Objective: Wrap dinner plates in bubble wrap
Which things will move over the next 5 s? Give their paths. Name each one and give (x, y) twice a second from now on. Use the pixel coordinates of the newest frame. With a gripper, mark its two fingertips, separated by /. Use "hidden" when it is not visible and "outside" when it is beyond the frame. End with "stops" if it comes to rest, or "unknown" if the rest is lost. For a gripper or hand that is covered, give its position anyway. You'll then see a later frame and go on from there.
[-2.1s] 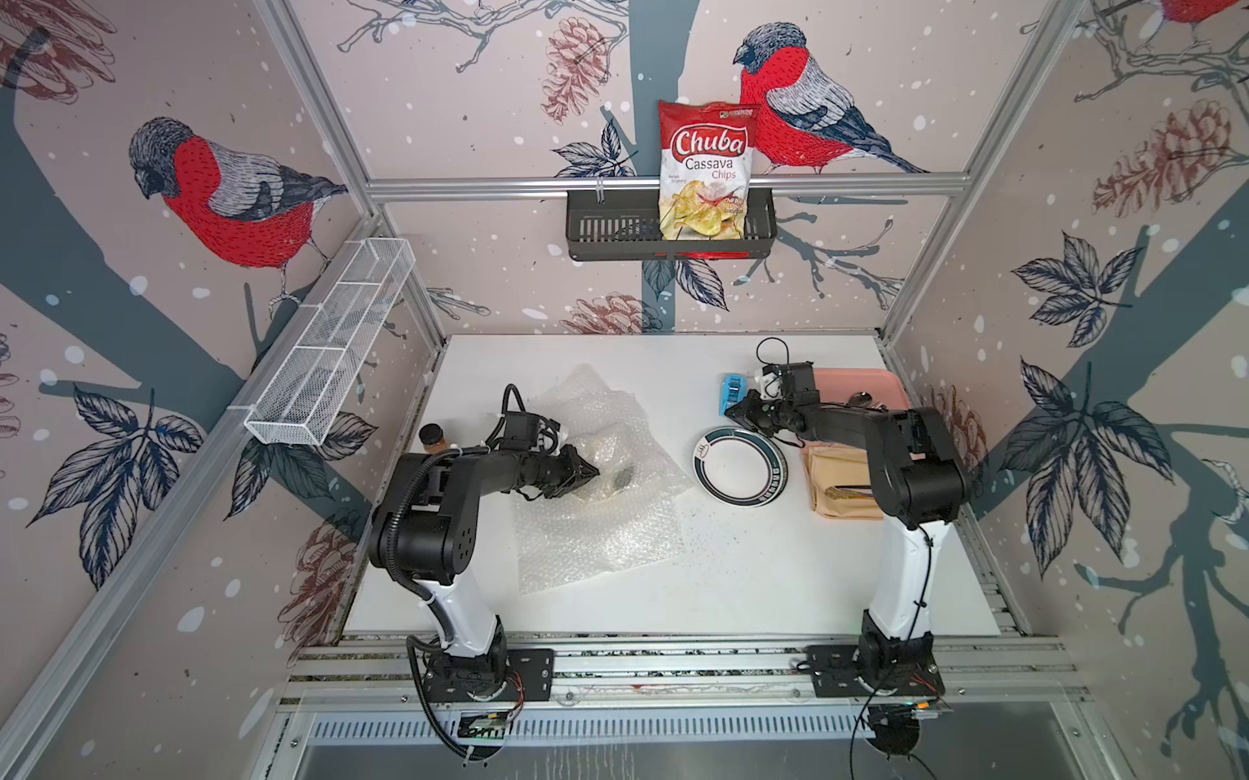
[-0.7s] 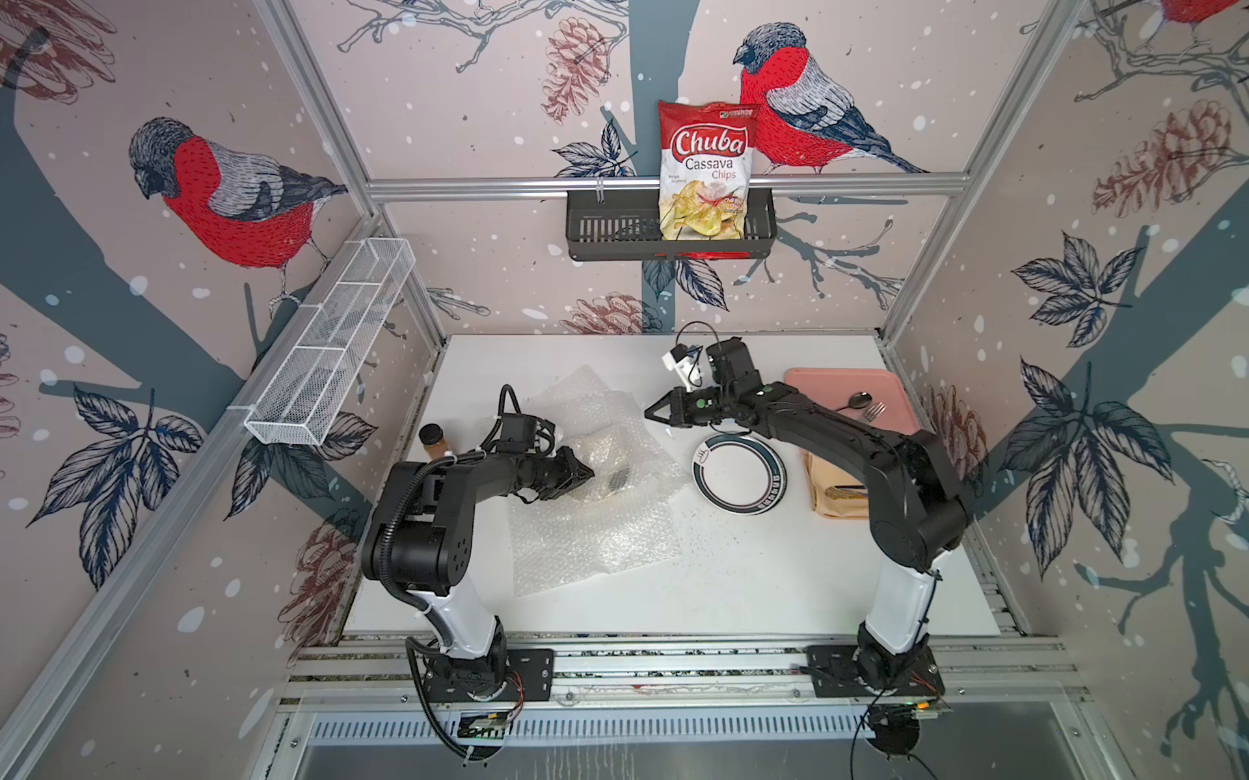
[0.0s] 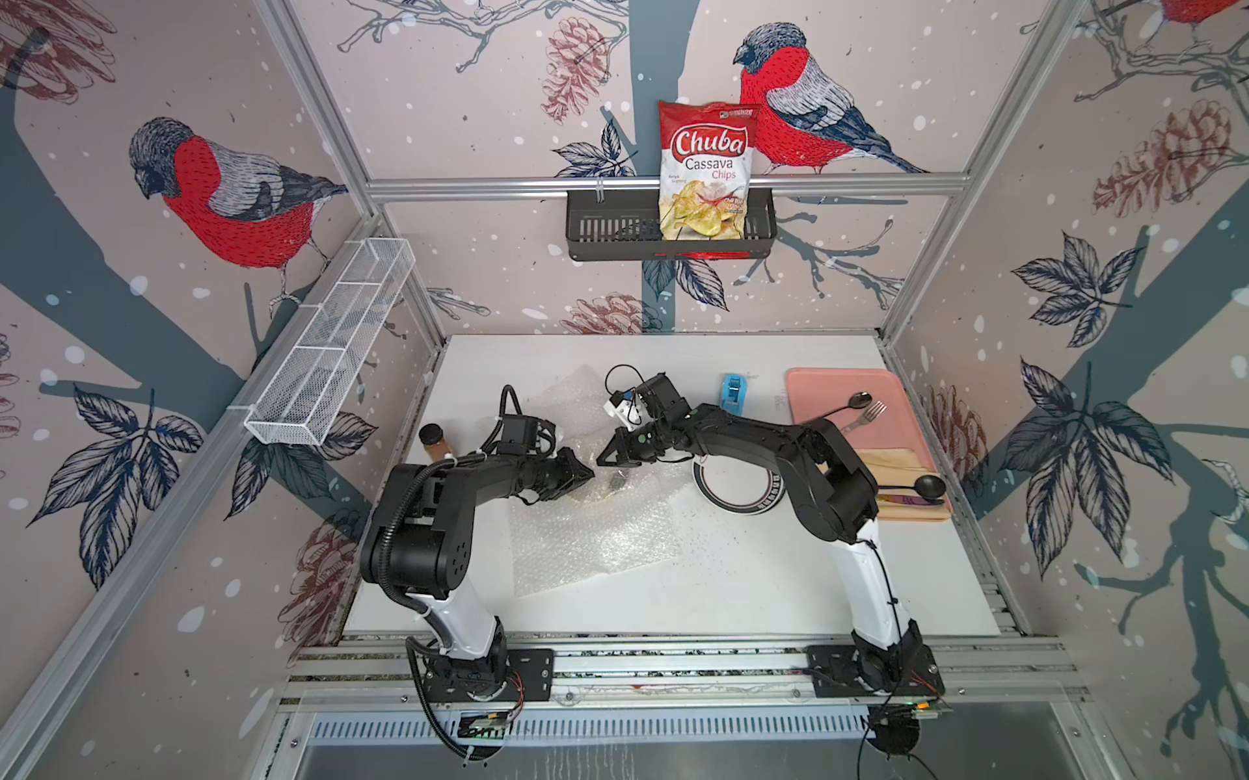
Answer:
robot's right gripper: (597, 462)/(598, 462) (601, 471)/(601, 471) (602, 472)/(603, 472) (602, 472)/(602, 472) (599, 470)/(609, 471) (612, 457)/(622, 457) (606, 466)/(606, 466) (613, 487)/(613, 487) (628, 489)/(628, 488) (632, 456)/(647, 455) (620, 448)/(634, 447)

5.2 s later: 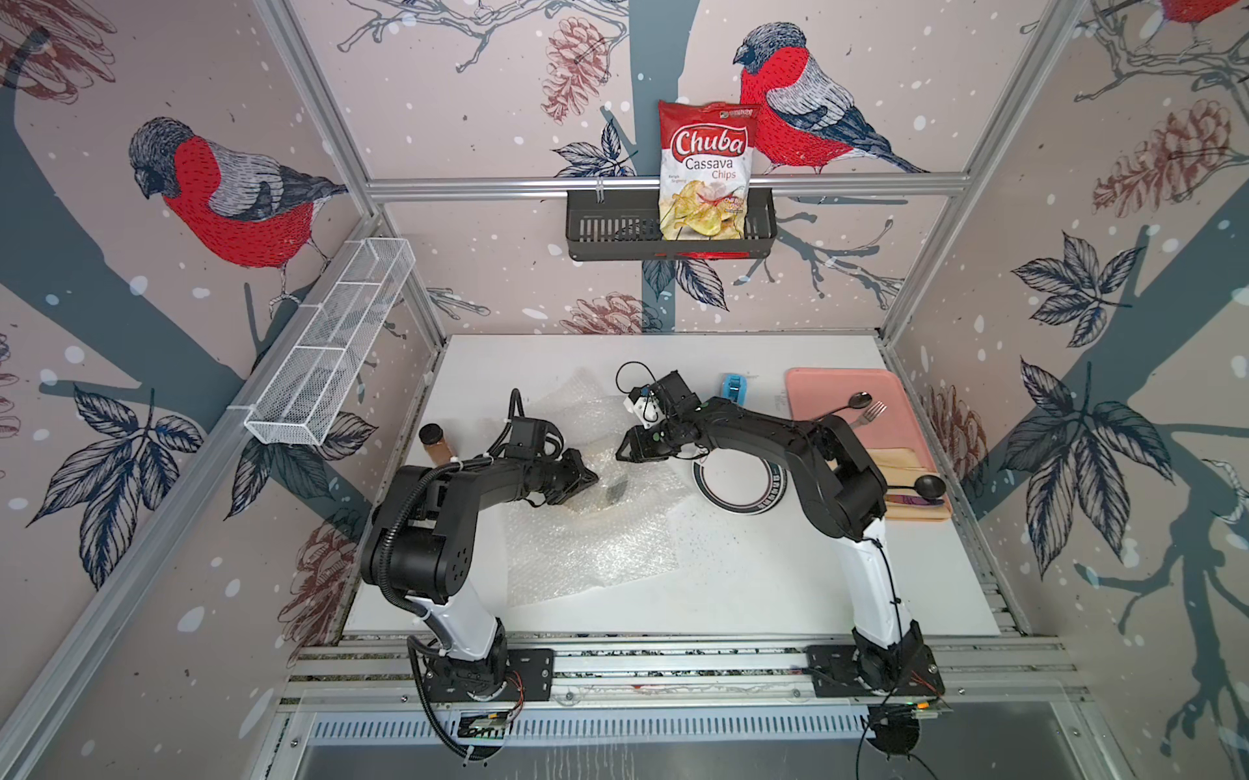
bubble-wrapped beige plate: (589, 476) (589, 476) (589, 474) (617, 430) (645, 386) (658, 369) stops
robot's left gripper: (597, 478)/(597, 478) (598, 478)/(598, 478) (574, 457)/(578, 453) (536, 447)/(540, 442) (546, 466)/(549, 460) (556, 467)/(559, 461) (607, 466)/(619, 456) (683, 465)/(698, 459) (695, 467)/(704, 464) (703, 460)/(704, 460) (699, 453)/(700, 452)
robot's right gripper: (616, 457)/(628, 456) (614, 467)/(616, 467) (614, 458)/(615, 458) (632, 416)/(633, 416) (670, 367)/(671, 368) (677, 366)/(688, 375) (705, 370)/(721, 379) (740, 414)/(756, 422) stops

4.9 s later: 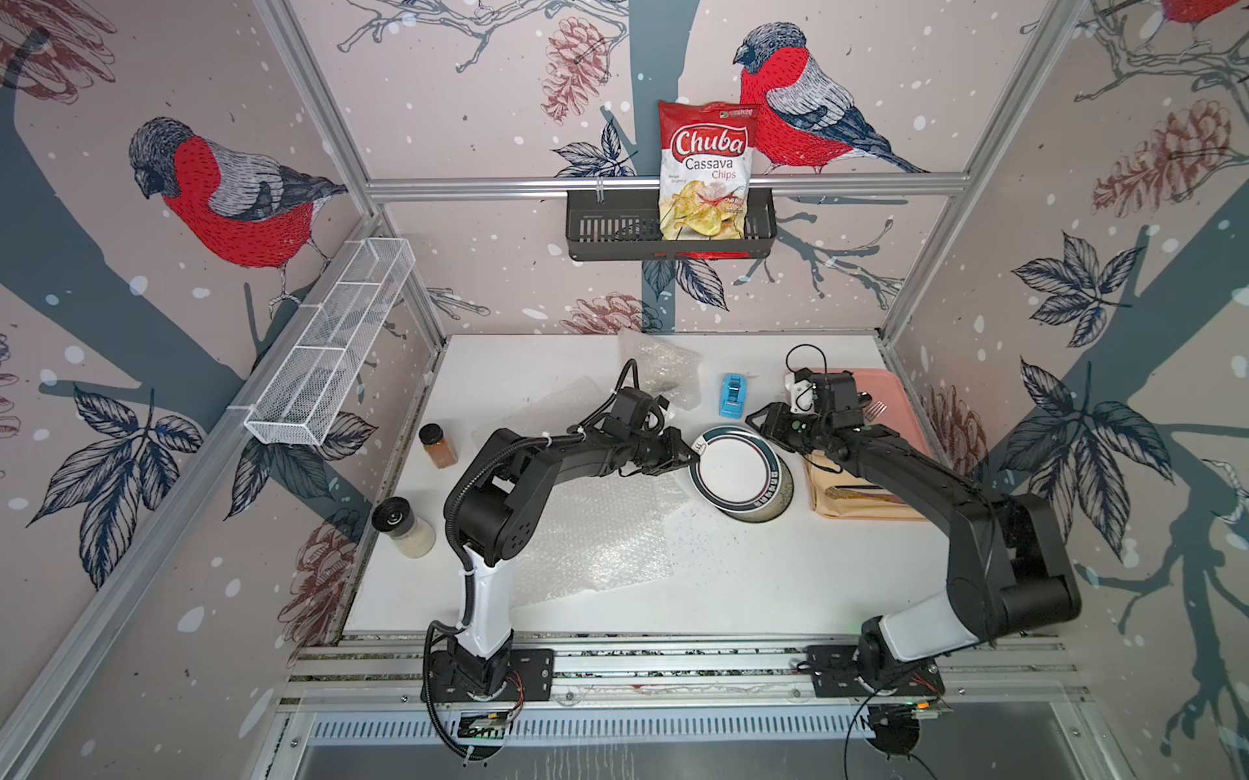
white plate with dark rim: (736, 468) (648, 458) (587, 477) (577, 494) (574, 495) (571, 498) (566, 505) (566, 505) (591, 474) stops
clear bubble wrap sheet: (582, 499) (582, 499) (582, 499) (580, 499) (576, 499) (573, 501) (568, 505) (568, 505) (593, 470) stops
robot's left gripper: (699, 458)/(700, 458) (628, 456)/(629, 455) (546, 495)/(547, 494) (541, 506)/(542, 505) (515, 523)/(528, 500) (506, 566)/(520, 543) (502, 599)/(517, 574) (516, 583)/(520, 579) (558, 514)/(562, 509) (568, 497)/(572, 491) (568, 495)/(573, 487)
robot's right gripper: (747, 419)/(760, 427) (730, 413)/(742, 419) (685, 411)/(696, 415) (674, 418)/(685, 422) (665, 422)/(677, 425) (656, 425)/(667, 428) (654, 424)/(664, 426) (656, 424)/(666, 426) (629, 449)/(640, 447) (599, 509)/(612, 489) (578, 512)/(587, 495)

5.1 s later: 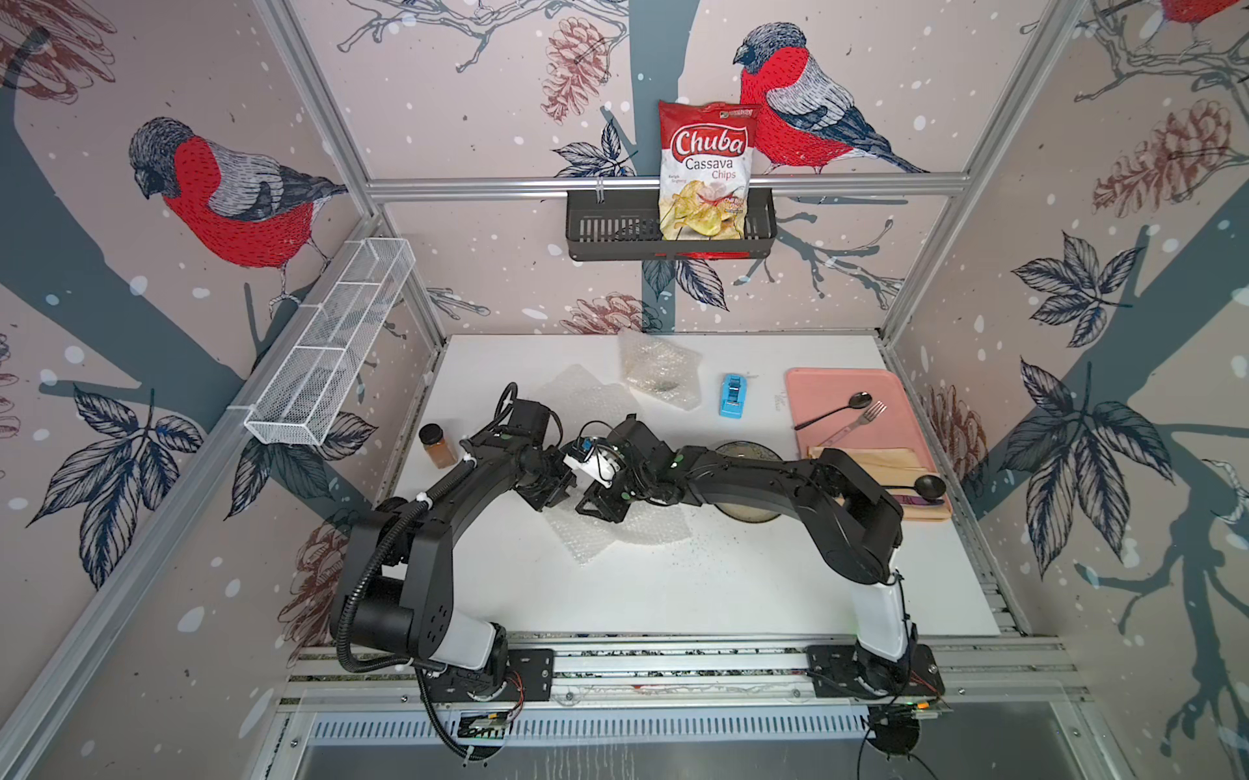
robot's left gripper: (568, 492)/(574, 483) (543, 466)/(557, 443) (564, 486)/(566, 483) (582, 475)/(584, 473) (593, 470)/(595, 467) stops
robot's right gripper: (578, 510)/(585, 497) (597, 490)/(597, 489) (603, 484)/(603, 483) (600, 477)/(604, 475) (630, 453)/(643, 450) (670, 483)/(691, 482) (672, 499)/(696, 501) (679, 497)/(684, 497) (621, 456)/(624, 456) (592, 460)/(593, 460) (618, 439)/(632, 441)

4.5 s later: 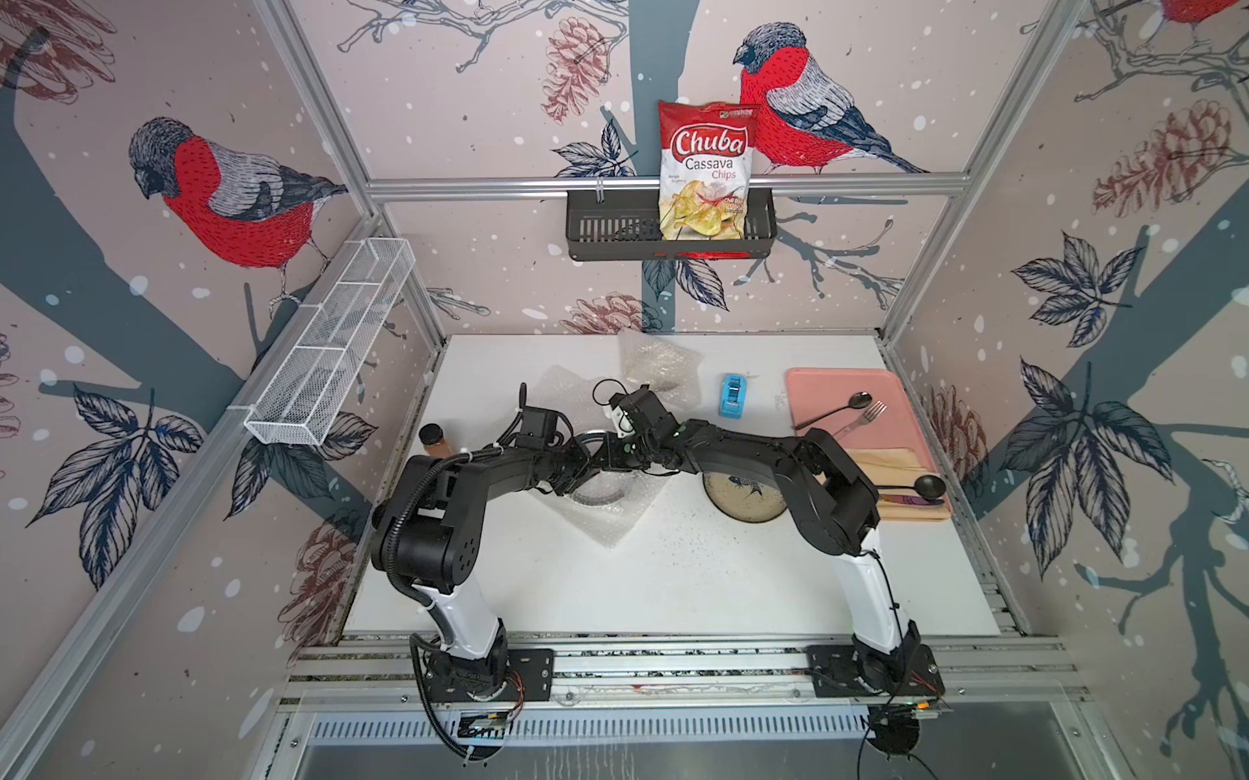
robot's right gripper: (592, 460)/(593, 460) (618, 439)/(632, 441) (663, 484)/(687, 488) (673, 504)/(699, 511) (667, 487)/(671, 488) (615, 461)/(617, 461) (594, 463)/(599, 464) (588, 458)/(603, 464) stops

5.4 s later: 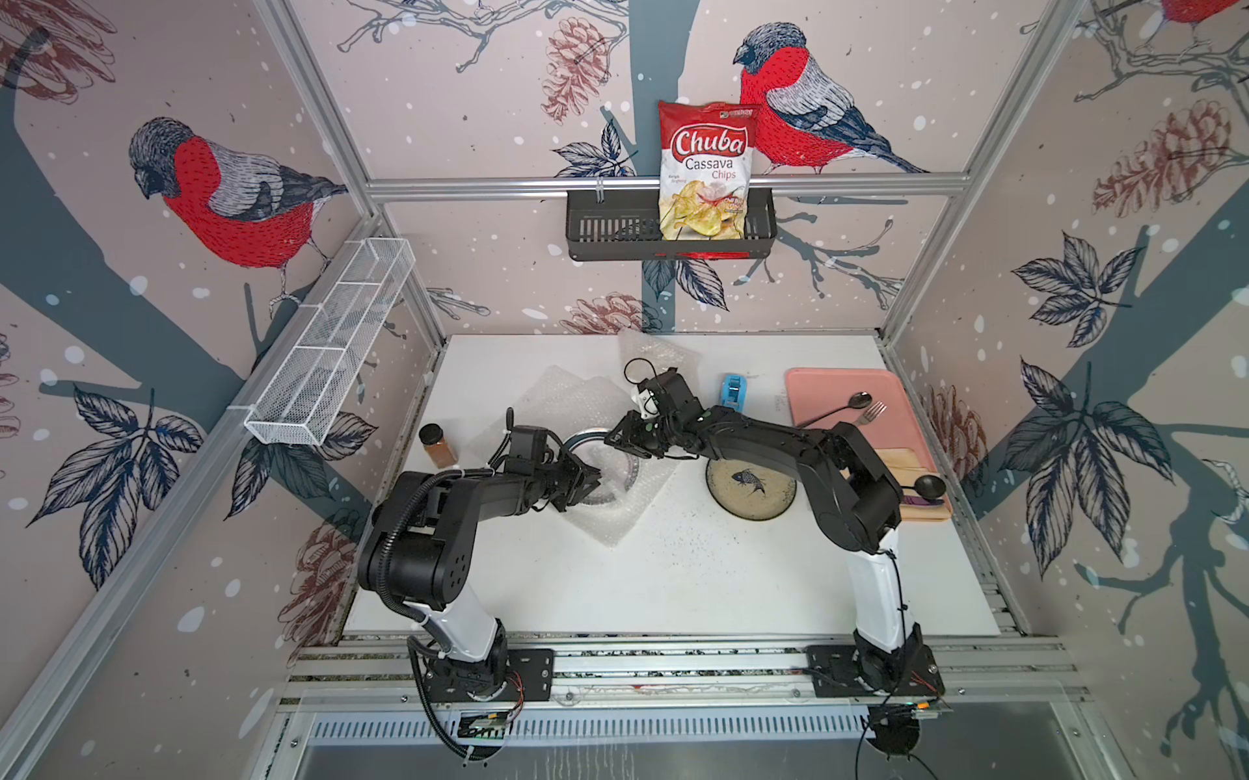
robot's left gripper: (598, 482)/(601, 473) (589, 484)/(594, 473) (596, 453)/(600, 445) (589, 470)/(592, 466) (590, 470)/(592, 466) (589, 471)/(592, 468) (590, 471)/(592, 468) (590, 472)/(592, 468) (589, 473)/(592, 469) (583, 476)/(587, 470) (570, 431)/(574, 426)
robot's right gripper: (605, 440)/(613, 444) (600, 476)/(604, 477) (600, 477)/(604, 477) (610, 454)/(616, 455) (619, 397)/(633, 397) (620, 399)/(636, 399) (611, 396)/(617, 396) (607, 414)/(607, 414) (611, 458)/(611, 458) (609, 477)/(609, 476) (609, 477)/(610, 477)

